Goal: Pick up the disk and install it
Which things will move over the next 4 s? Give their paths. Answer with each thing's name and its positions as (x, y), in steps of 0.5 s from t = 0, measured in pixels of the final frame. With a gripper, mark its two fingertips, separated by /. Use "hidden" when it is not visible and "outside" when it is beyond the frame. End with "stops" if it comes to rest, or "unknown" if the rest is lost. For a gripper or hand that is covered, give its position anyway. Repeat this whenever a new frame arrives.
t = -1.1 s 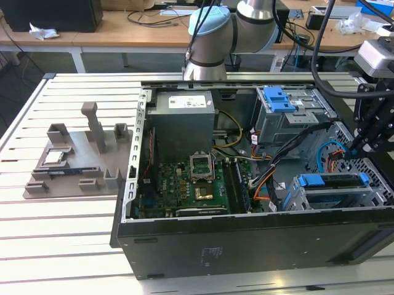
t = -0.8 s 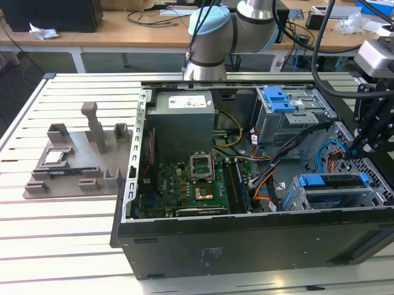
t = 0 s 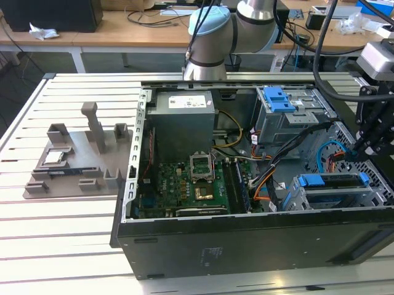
black robot gripper: (345, 157)/(349, 161) (347, 158)/(350, 163) (348, 159)/(351, 167) (349, 163)/(352, 170) (349, 170)/(352, 174) (347, 172)/(351, 177) (343, 173)/(347, 178) (341, 173)/(346, 178) (340, 173)/(344, 178)

